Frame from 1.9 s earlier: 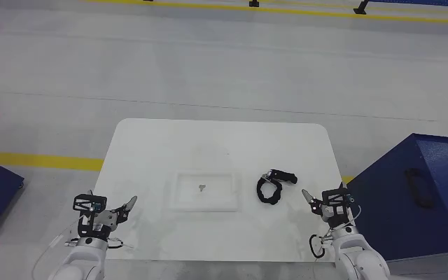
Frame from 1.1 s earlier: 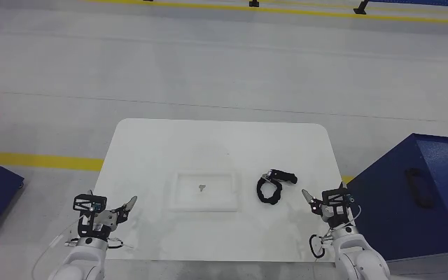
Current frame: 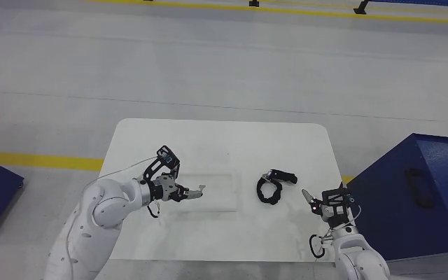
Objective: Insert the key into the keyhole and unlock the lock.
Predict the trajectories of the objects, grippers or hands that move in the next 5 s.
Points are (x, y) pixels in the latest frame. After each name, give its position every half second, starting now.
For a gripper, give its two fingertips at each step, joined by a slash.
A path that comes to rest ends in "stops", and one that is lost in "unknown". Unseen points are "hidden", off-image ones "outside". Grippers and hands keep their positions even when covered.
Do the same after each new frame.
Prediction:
small silver key: (202, 188) (202, 188) hidden hidden hidden hidden (209, 177) (216, 164) (214, 165) stops
robot's left gripper: (181, 168)/(203, 195) (184, 164)/(204, 195) (205, 165)/(216, 199) (200, 173)/(209, 203) (202, 181)/(207, 196) (204, 186)/(204, 187) (207, 178)/(207, 178) (222, 158)/(222, 158) (211, 164)/(211, 165) stops
robot's right gripper: (301, 191)/(342, 184) (301, 191)/(342, 184) (301, 191)/(342, 184) (301, 191)/(342, 184) (301, 191)/(342, 184) (301, 191)/(342, 184) (301, 191)/(342, 184) (301, 191)/(342, 184) (301, 191)/(342, 184) (293, 189)/(330, 176) (279, 182)/(294, 155)

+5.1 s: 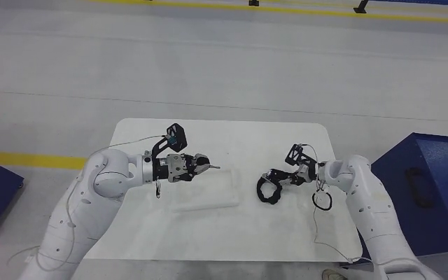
black sleeved chain lock: (274, 185) (274, 185) (274, 185) (273, 185) (270, 185) (267, 187) (263, 186) (262, 186) (279, 169) (278, 177) (272, 194)
robot's left gripper: (211, 164)/(211, 165) (211, 164)/(211, 165) (211, 164)/(211, 165) (211, 164)/(211, 165) (211, 164)/(211, 165) (211, 164)/(211, 165) (211, 164)/(211, 165) (211, 164)/(211, 165) (211, 164)/(211, 165) (212, 165)/(212, 166) (229, 175)/(229, 176)
robot's right gripper: (279, 185)/(293, 159) (274, 187)/(288, 160) (269, 186)/(278, 166) (265, 185)/(271, 170) (265, 179)/(266, 176) (263, 183)/(265, 180) (263, 177)/(264, 174) (263, 177)/(264, 174) (277, 160)/(278, 156) (286, 160)/(287, 156) (266, 200)/(266, 196)

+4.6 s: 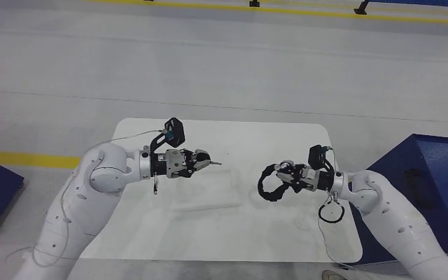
small silver key: (214, 162) hidden hidden (246, 197) (248, 197) (255, 197) stops
black sleeved chain lock: (277, 181) (271, 198) (266, 215) stops
robot's left gripper: (212, 161)/(212, 161) (229, 175)/(229, 176) (242, 186)/(242, 186) (248, 200)/(247, 201) (247, 194)/(247, 195) (252, 195)/(252, 196) (253, 196)/(253, 197) stops
robot's right gripper: (276, 172)/(277, 168) (266, 201)/(266, 197) (260, 208)/(260, 204) (256, 213)/(256, 209) (257, 208)/(257, 204) stops

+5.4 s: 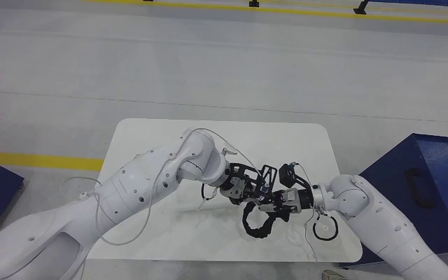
small silver key: (258, 199) (254, 200) (250, 201) (249, 202) (250, 200) (259, 177) (262, 156) (264, 155) (265, 159) (267, 161) (282, 159)
black sleeved chain lock: (263, 215) (257, 215) (253, 213) (253, 213) (253, 211) (264, 192) (271, 183) (273, 181) (273, 179) (275, 178) (273, 175)
robot's left gripper: (255, 199)/(255, 200) (256, 200)/(255, 201) (256, 200)/(256, 201) (258, 201)/(258, 202) (262, 160)/(252, 207) (254, 148)/(246, 198) (253, 146)/(251, 196) (262, 151)/(275, 196) (272, 159)/(279, 180) (277, 166)/(278, 169) (278, 160)/(279, 164)
robot's right gripper: (258, 207)/(259, 203) (260, 205)/(260, 205) (260, 205)/(260, 204) (259, 206)/(259, 205) (258, 204)/(258, 203) (268, 179)/(268, 179) (274, 170)/(274, 170) (280, 160)/(279, 160) (279, 162)/(279, 162) (280, 161)/(280, 160) (289, 163)/(287, 156)

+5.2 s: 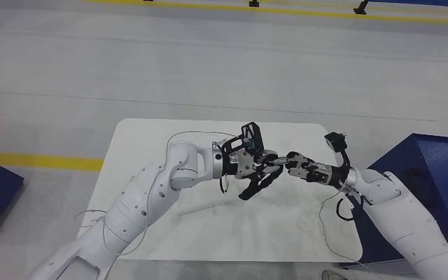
small silver key: (290, 157) (291, 157) (293, 156) (289, 155) (263, 156) (263, 150) (269, 139) (274, 138) (272, 144) (266, 154) (261, 164)
black sleeved chain lock: (271, 174) (270, 177) (269, 180) (269, 182) (275, 184) (275, 181) (280, 174) (286, 171) (289, 172) (286, 179) (281, 187)
robot's left gripper: (279, 161)/(280, 165) (282, 164)/(283, 169) (279, 165)/(280, 169) (278, 163)/(279, 167) (256, 138)/(268, 172) (231, 119)/(249, 158) (231, 119)/(249, 158) (231, 119)/(249, 158) (230, 114)/(247, 87) (232, 126)/(250, 95) (237, 169)/(263, 136)
robot's right gripper: (291, 172)/(285, 158) (283, 182)/(276, 162) (276, 177)/(271, 164) (273, 171)/(272, 169) (274, 169)/(274, 169) (277, 165)/(277, 164) (281, 156)/(281, 156) (294, 150)/(294, 150) (287, 160)/(287, 159) (282, 166)/(282, 165) (281, 175)/(281, 174)

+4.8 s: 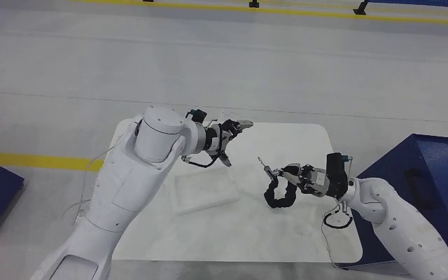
small silver key: (262, 162) (260, 166) (259, 169) (258, 170) (258, 174) (255, 178) (253, 182) (250, 187) (251, 191) (253, 195) (255, 199)
black sleeved chain lock: (281, 186) (281, 188) (281, 190) (281, 190) (277, 190) (280, 188) (278, 195) (278, 197) (275, 197) (271, 200) (267, 204)
robot's left gripper: (229, 159)/(252, 120) (250, 167)/(266, 147) (254, 170)/(264, 159) (258, 167)/(259, 167) (259, 173)/(260, 173) (258, 177)/(258, 176) (254, 178)/(254, 177) (249, 185)/(250, 185) (254, 188)/(254, 188) (257, 193)/(257, 193) (259, 195)/(260, 195)
robot's right gripper: (282, 172)/(282, 171) (281, 177)/(281, 176) (280, 178)/(280, 177) (278, 179)/(278, 178) (273, 179)/(273, 179) (274, 177)/(274, 176) (272, 181)/(272, 181) (274, 182)/(274, 181) (272, 182)/(272, 182) (268, 183)/(268, 182) (262, 187)/(261, 187)

